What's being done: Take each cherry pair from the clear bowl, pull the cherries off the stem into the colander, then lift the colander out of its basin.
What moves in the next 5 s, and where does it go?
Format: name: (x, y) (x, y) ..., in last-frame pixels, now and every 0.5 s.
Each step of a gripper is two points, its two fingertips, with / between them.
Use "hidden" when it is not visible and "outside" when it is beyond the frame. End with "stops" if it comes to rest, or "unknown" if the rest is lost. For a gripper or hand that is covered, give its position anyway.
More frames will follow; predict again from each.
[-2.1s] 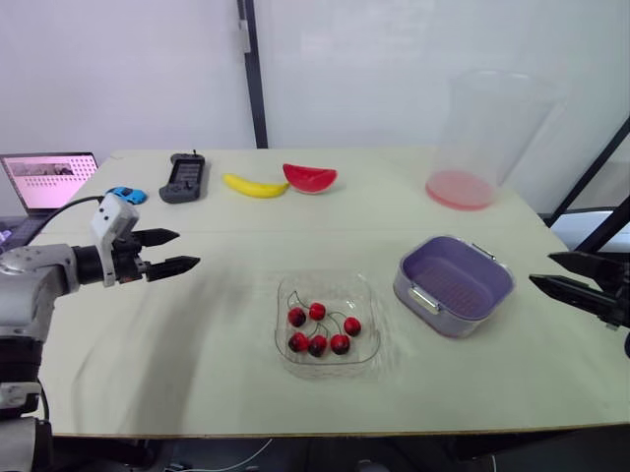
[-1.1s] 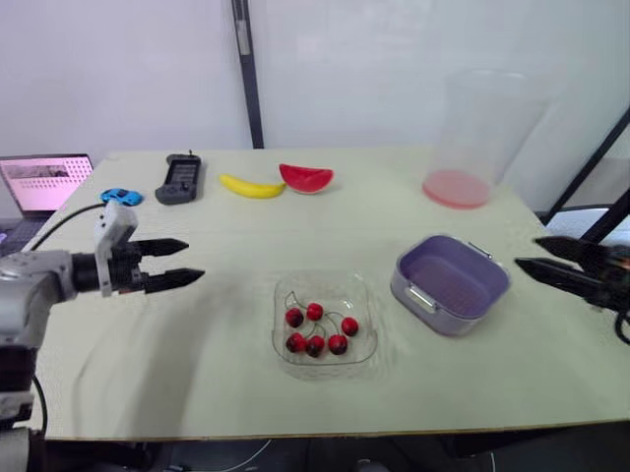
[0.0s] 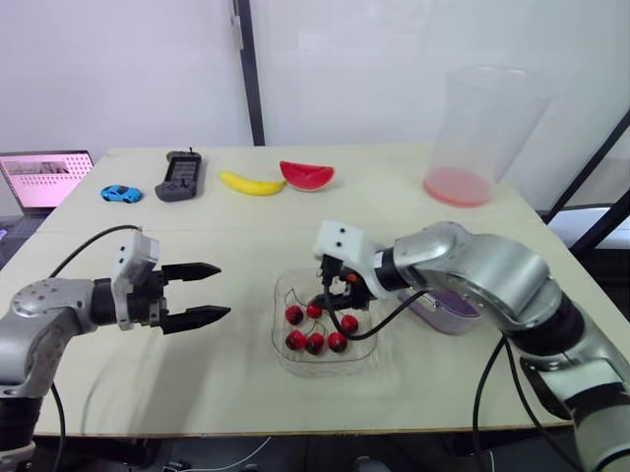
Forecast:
red cherry: (314, 310) (314, 309) (309, 311) (312, 298) (319, 264) (327, 254) (322, 256) (318, 257) (320, 255) (335, 283) (337, 284)
red cherry: (293, 315) (293, 315) (288, 316) (287, 302) (287, 267) (302, 263) (298, 267) (296, 269) (296, 266) (307, 288) (310, 288)
green cherry stem: (293, 297) (293, 297) (288, 298) (291, 283) (296, 245) (301, 240) (297, 247) (295, 252) (295, 251) (316, 272) (319, 273)
left gripper: (222, 270)/(231, 310) (223, 270)/(233, 310) (222, 271)/(233, 310) (226, 262)/(237, 298) (236, 230)/(247, 259) (273, 223)/(278, 250) (293, 235)/(295, 247) (307, 242)/(308, 245) (308, 241)/(309, 244) (324, 267)/(324, 271) (327, 268)/(327, 271)
right gripper: (317, 273)/(309, 303) (319, 287)/(307, 313) (313, 297)/(304, 316) (312, 291)/(306, 303) (315, 258)/(309, 269) (324, 247)/(323, 257) (317, 249)/(317, 258) (318, 248)/(317, 264) (342, 241)/(332, 278) (344, 254)/(338, 280) (329, 271)/(319, 302)

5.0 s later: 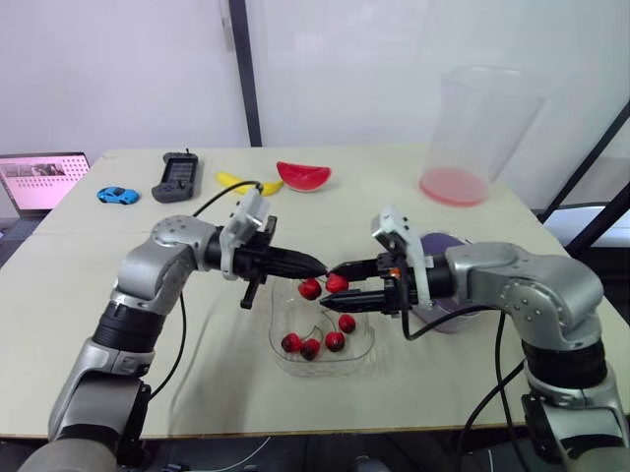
red cherry: (337, 284) (344, 281) (433, 258) (454, 280) (453, 285) hidden hidden hidden hidden (453, 285) (449, 283)
red cherry: (310, 288) (311, 287) (303, 275) (304, 272) (315, 260) (317, 259) (322, 261) (341, 260) (360, 260) (412, 264) (476, 275)
green cherry stem: (319, 273) (321, 272) (311, 261) (311, 256) (322, 243) (326, 242) (325, 242) (328, 243) (330, 244) (321, 247) (288, 260)
left gripper: (327, 268)/(327, 271) (329, 266)/(329, 270) (317, 253)/(318, 256) (318, 248)/(318, 252) (328, 235)/(329, 238) (334, 233)/(335, 236) (334, 233)/(335, 236) (336, 233)/(337, 236) (338, 233)/(339, 236) (328, 235)/(329, 239) (296, 248)/(297, 252)
right gripper: (329, 271)/(319, 302) (336, 273)/(330, 290) (428, 250)/(420, 267) (456, 243)/(445, 277) (370, 217)/(364, 259) (308, 246)/(291, 287) (313, 245)/(299, 279) (331, 249)/(320, 274) (350, 253)/(342, 269) (404, 258)/(397, 272) (451, 255)/(448, 280)

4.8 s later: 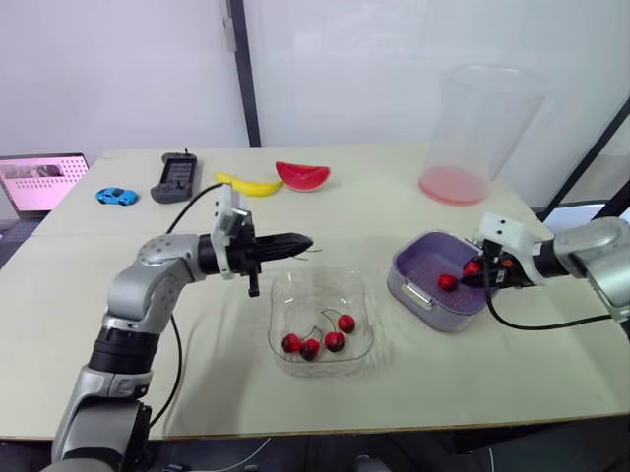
red cherry: (472, 270) (480, 283) (486, 290) (487, 291) (488, 291) hidden hidden hidden hidden hidden hidden
red cherry: (346, 324) (350, 324) (353, 324) (353, 324) (353, 324) (353, 323) (353, 323) (353, 322) (355, 320) (336, 281) (315, 240)
red cherry: (335, 341) (338, 341) (340, 341) (341, 341) (342, 341) (341, 341) (340, 340) (340, 339) (341, 337) (322, 301) (301, 262)
red cherry: (290, 343) (294, 342) (297, 341) (297, 341) (298, 341) (298, 340) (298, 338) stops
green cherry stem: (304, 251) (263, 273) (232, 296) (216, 319) (201, 342) stops
green cherry stem: (331, 317) (334, 317) (336, 317) (337, 317) (338, 317) (338, 316) (338, 316) (338, 315) (340, 314) (321, 276) (300, 235)
left gripper: (312, 239)/(313, 243) (271, 262)/(272, 265) (234, 274)/(238, 279) (202, 272)/(213, 281) (170, 269)/(188, 282) (195, 272)/(209, 298) (220, 275)/(230, 313) (235, 279)/(243, 324) (234, 283)/(244, 329) (243, 243)/(257, 280) (252, 199)/(272, 227)
right gripper: (469, 263)/(460, 280) (425, 244)/(431, 280) (397, 232)/(410, 280) (394, 233)/(400, 279) (390, 234)/(391, 277) (374, 257)/(374, 297) (359, 280)/(357, 317) (351, 298)/(349, 329) (354, 308)/(351, 329) (337, 273)/(332, 289) (318, 234)/(311, 247)

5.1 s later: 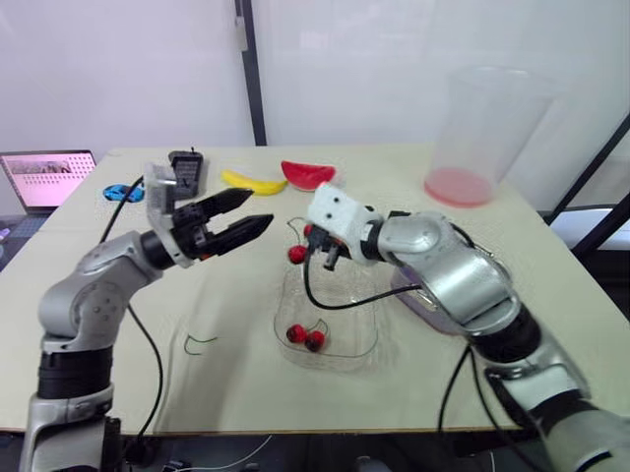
red cherry: (311, 232) (312, 218) (313, 205) (311, 205) (306, 222) (310, 248) (314, 247) (318, 250) (321, 256) (404, 259) (467, 271)
red cherry: (297, 255) (291, 239) (285, 224) (290, 225) (286, 235) (288, 257) (293, 258) (296, 259) (298, 259) (293, 258) (288, 257)
green cherry stem: (295, 227) (296, 212) (297, 198) (297, 198) (297, 208) (305, 230) (311, 231) (314, 232) (315, 233) (308, 234) (302, 234)
left gripper: (254, 191)/(275, 216) (277, 182)/(293, 202) (299, 174)/(311, 187) (308, 180)/(310, 183) (310, 193)/(311, 196) (319, 216)/(320, 219) (325, 216)/(326, 219) (329, 216)/(329, 219) (330, 216)/(331, 219) (324, 216)/(324, 219) (318, 215)/(318, 218)
right gripper: (314, 226)/(307, 238) (313, 212)/(305, 223) (311, 198)/(303, 208) (310, 198)/(302, 210) (326, 220)/(313, 240) (329, 229)/(316, 244) (316, 236)/(303, 250) (314, 242)/(301, 254) (318, 247)/(307, 259) (401, 250)/(389, 263) (467, 252)/(454, 269)

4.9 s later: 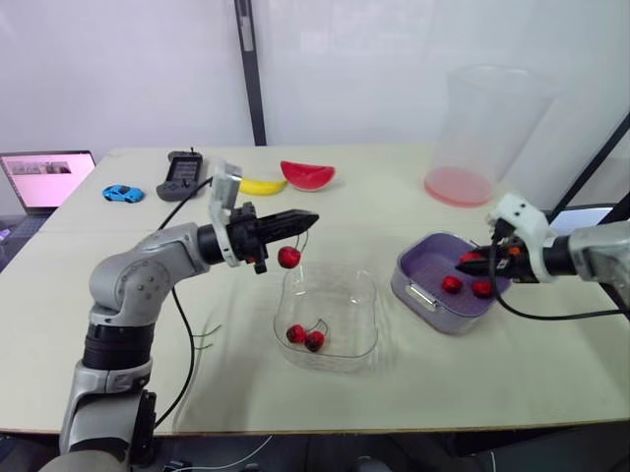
red cherry: (471, 262) (455, 307) (458, 314) hidden hidden hidden hidden (452, 313) (453, 313) (456, 314) (458, 315)
red cherry: (288, 257) (286, 259) (293, 250) (295, 248) (295, 247) (291, 248) (314, 272) (433, 254) (450, 255) (441, 260) hidden
green cherry stem: (302, 234) (299, 234) (307, 224) (309, 223) (309, 222) (307, 222) (309, 228) (300, 227) (286, 230) (239, 260) (179, 309)
left gripper: (319, 215)/(319, 218) (316, 215)/(316, 218) (323, 203)/(323, 206) (324, 201)/(325, 204) (324, 201)/(325, 204) (322, 201)/(323, 204) (326, 202)/(326, 205) (318, 201)/(319, 204) (305, 205)/(306, 208) (259, 236)/(260, 239) (195, 272)/(199, 278)
right gripper: (467, 253)/(455, 266) (471, 251)/(453, 279) (362, 235)/(352, 258) (318, 237)/(304, 253) (290, 239)/(275, 251) (288, 240)/(273, 252) (309, 265)/(297, 278) (430, 246)/(417, 261) (455, 219)/(440, 242) (421, 209)/(417, 244) (376, 220)/(388, 263)

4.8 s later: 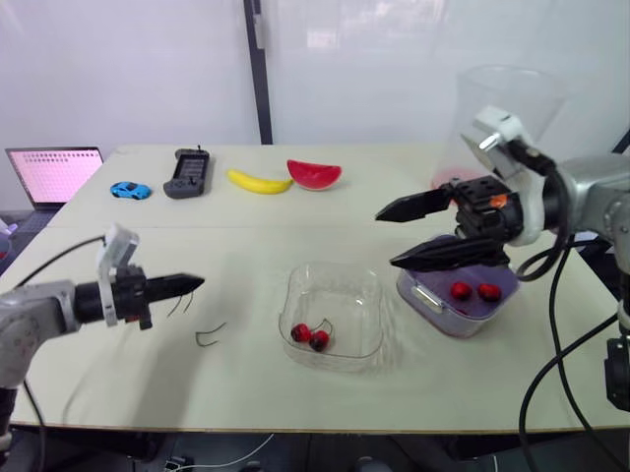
red cherry: (489, 292) (487, 292) (486, 291) (478, 288) (477, 287) hidden hidden hidden hidden hidden hidden
red cherry: (301, 332) (299, 333) (298, 333) (293, 334) (293, 334) (304, 328) (314, 323) (318, 325) (321, 324) (324, 315) (323, 317)
red cherry: (319, 340) (318, 341) (316, 341) (312, 341) (311, 340) (323, 330) (334, 321) (337, 321) stops
green cherry stem: (181, 300) (175, 322) (169, 344) (161, 351) stops
green cherry stem: (323, 325) (322, 325) (320, 325) (316, 325) (315, 325) (321, 317) (326, 310) (328, 308) (333, 308) (342, 307) (337, 304)
left gripper: (204, 278)/(205, 281) (181, 264)/(190, 272) (158, 249)/(176, 263) (218, 280)/(223, 317) (221, 292)/(229, 331) (225, 290)/(234, 330) (232, 289)/(241, 329) (241, 290)/(250, 330) (247, 283)/(257, 322) stops
right gripper: (374, 218)/(389, 262) (379, 221)/(388, 265) (383, 225)/(387, 268) (331, 256)/(328, 308) (312, 299)/(308, 344) (322, 311)/(320, 336) (326, 298)/(327, 322) (316, 269)/(322, 314) (330, 287)/(324, 324) (337, 301)/(326, 332) (331, 298)/(323, 326)

